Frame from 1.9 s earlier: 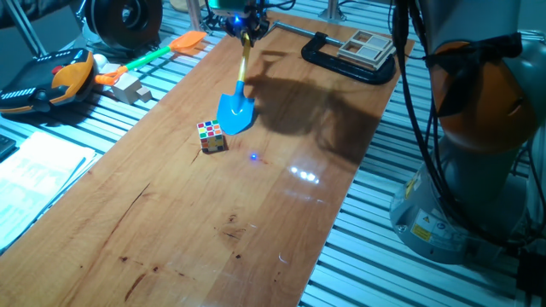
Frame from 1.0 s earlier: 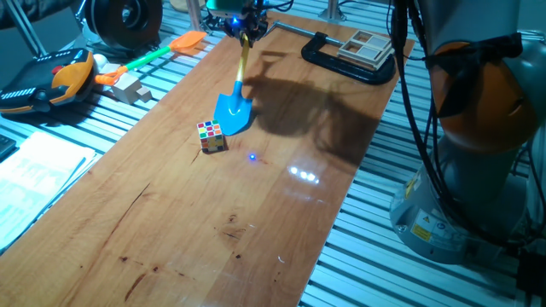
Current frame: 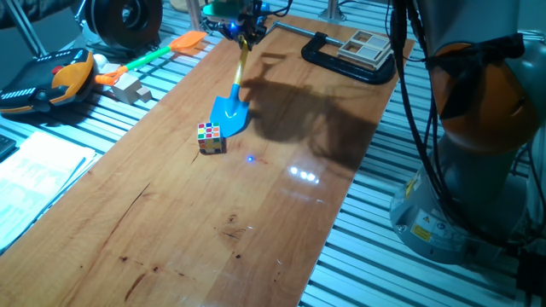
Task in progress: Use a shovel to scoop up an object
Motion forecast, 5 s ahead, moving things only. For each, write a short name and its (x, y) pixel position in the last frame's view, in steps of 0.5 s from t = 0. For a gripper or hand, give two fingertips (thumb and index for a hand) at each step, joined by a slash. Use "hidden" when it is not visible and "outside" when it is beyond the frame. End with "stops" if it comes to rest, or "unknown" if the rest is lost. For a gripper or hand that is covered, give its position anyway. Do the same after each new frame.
orange shovel with green shaft: (154, 56) (154, 56) (154, 56) (154, 56) (154, 56) (142, 50) (129, 45) (124, 79) (121, 124) (125, 152) (128, 150)
human hand: outside outside outside outside outside outside (89, 51)/(109, 40) (84, 82)/(103, 75) (79, 120)/(95, 119) (81, 144)/(95, 147) (83, 143)/(97, 144)

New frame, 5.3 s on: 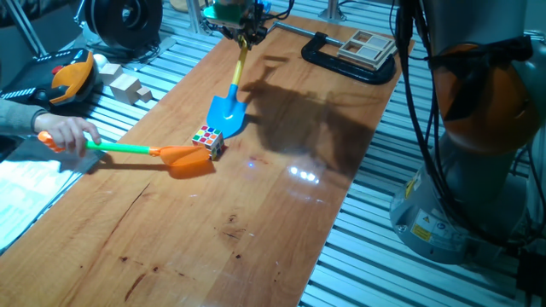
blue shovel with yellow shaft: (232, 92) (228, 93) (226, 95) (226, 97) (226, 99) (225, 105) (224, 107) (224, 109) (230, 113) (235, 112) (240, 108)
Rubik's cube: (208, 142) (208, 143) (210, 140) (213, 135) (215, 137) (216, 140) (219, 145) (235, 159) (237, 159) stops
orange shovel with green shaft: (130, 149) (130, 149) (130, 147) (128, 144) (121, 144) (115, 142) (108, 143) (113, 165) (139, 168) (153, 172) (160, 172)
human hand: (84, 142)/(99, 142) (84, 142)/(98, 143) (85, 142)/(99, 142) (83, 141)/(98, 141) (77, 142)/(92, 142) (70, 142)/(85, 141) (63, 144)/(78, 144) (68, 159)/(84, 161) (94, 162)/(110, 165) (107, 166)/(122, 169) (113, 167)/(128, 171)
gripper: (242, 47)/(248, 48) (239, 48)/(245, 50) (238, 49)/(244, 51) (236, 51)/(242, 52) (235, 55)/(241, 56) (234, 64)/(240, 65) (232, 69)/(238, 69) (231, 70)/(237, 71) (229, 71)/(235, 71) (229, 71)/(235, 71) (231, 66)/(238, 66)

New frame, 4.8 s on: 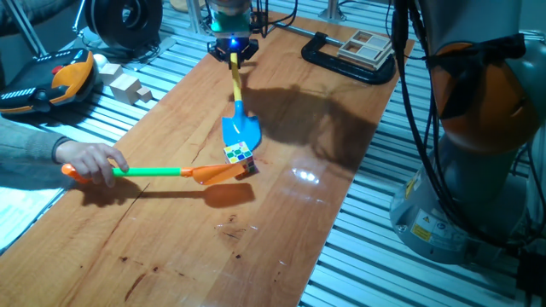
Rubik's cube: (241, 159) (241, 160) (239, 158) (235, 154) (234, 151) (231, 152) (233, 147) (234, 145) (235, 143) (240, 139) (241, 125)
orange shovel with green shaft: (159, 172) (161, 172) (162, 174) (162, 171) (160, 168) (158, 168) (156, 155) (154, 145) (143, 144) (96, 149) (0, 134)
human hand: (112, 167)/(127, 171) (114, 168)/(131, 171) (116, 170)/(131, 173) (118, 169)/(133, 171) (116, 167)/(132, 170) (113, 167)/(130, 170) (115, 157)/(131, 158) (113, 149)/(129, 150) (102, 149)/(117, 149) (49, 155)/(65, 156) outside
gripper: (231, 68)/(237, 67) (231, 65)/(237, 64) (231, 65)/(237, 64) (231, 65)/(237, 65) (231, 67)/(237, 67) (230, 68)/(236, 68) (229, 70)/(235, 70) (227, 75)/(233, 75) (226, 79)/(233, 78) (223, 83)/(229, 81) (213, 82)/(219, 80)

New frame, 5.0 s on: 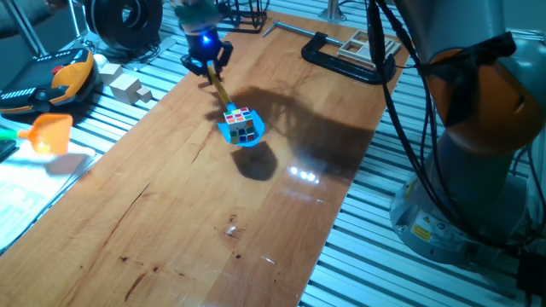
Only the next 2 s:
blue shovel with yellow shaft: (229, 106) (224, 107) (220, 108) (219, 117) (222, 132)
Rubik's cube: (241, 125) (241, 124) (241, 123) (246, 139) (254, 166)
orange shovel with green shaft: (0, 134) (5, 129) (11, 123) stops
gripper: (211, 82)/(217, 80) (196, 85)/(202, 81) (184, 89)/(190, 86) (183, 96)/(188, 92) (185, 106)/(191, 99)

